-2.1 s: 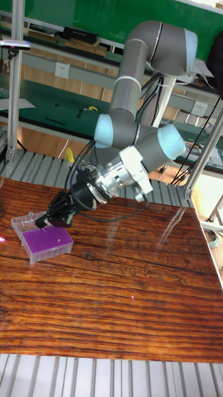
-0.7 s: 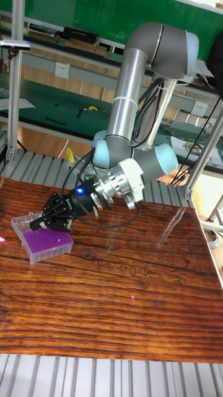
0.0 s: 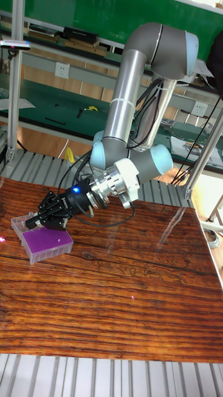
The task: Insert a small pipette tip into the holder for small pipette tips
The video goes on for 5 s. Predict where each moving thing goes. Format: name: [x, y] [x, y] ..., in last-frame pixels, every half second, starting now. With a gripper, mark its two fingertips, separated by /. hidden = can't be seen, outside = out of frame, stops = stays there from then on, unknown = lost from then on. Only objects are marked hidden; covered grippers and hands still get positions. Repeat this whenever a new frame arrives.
small clear pipette tip: [31, 229] [31, 230] [32, 231] [33, 232] [34, 233] [33, 235] [34, 235] [38, 233] [40, 232] [39, 231] [39, 230]
black two-finger gripper: [27, 224]/[28, 226] [27, 225]/[29, 227] [28, 226]/[29, 229] [29, 227]/[30, 230] [31, 228]/[32, 231] [30, 230]/[31, 232] [30, 230]/[31, 233] [34, 228]/[35, 231] [36, 227]/[38, 229] [36, 225]/[37, 228] [36, 224]/[37, 227]

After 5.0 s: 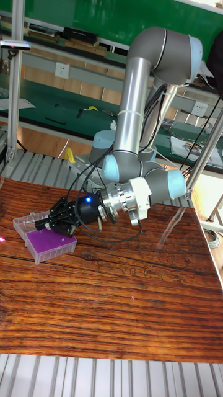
small clear pipette tip: [39, 230] [39, 231] [38, 233] [38, 234] [37, 234] [37, 234] [37, 234] [36, 234] [35, 235] [34, 236] [33, 238]
black two-finger gripper: [36, 224]/[37, 227] [35, 226]/[37, 229] [35, 228]/[36, 231] [35, 229]/[36, 232] [34, 229]/[35, 232] [34, 228]/[35, 232] [34, 228]/[35, 231] [33, 229]/[34, 232] [32, 229]/[34, 232] [31, 230]/[33, 233] [30, 232]/[31, 235]

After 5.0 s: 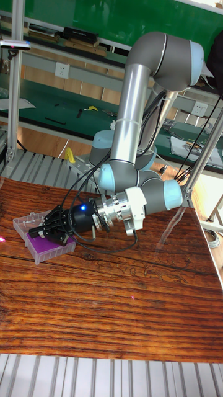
black two-finger gripper: [30, 232]/[31, 235] [30, 233]/[31, 236] [30, 233]/[32, 236] [30, 233]/[32, 236] [30, 232]/[32, 235] [31, 232]/[32, 235] [31, 231]/[33, 234] [33, 229]/[33, 235] [36, 226]/[36, 233] [44, 223]/[44, 228] [61, 226]/[62, 229]

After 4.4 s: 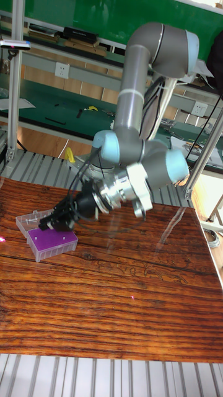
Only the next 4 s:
black two-finger gripper: [40, 222]/[40, 228] [58, 225]/[58, 229] [75, 229]/[76, 231] [91, 231]/[92, 231] [99, 228]/[101, 229] [97, 220]/[99, 221] [95, 212]/[97, 213] [97, 209]/[99, 209] [99, 208]/[101, 208]

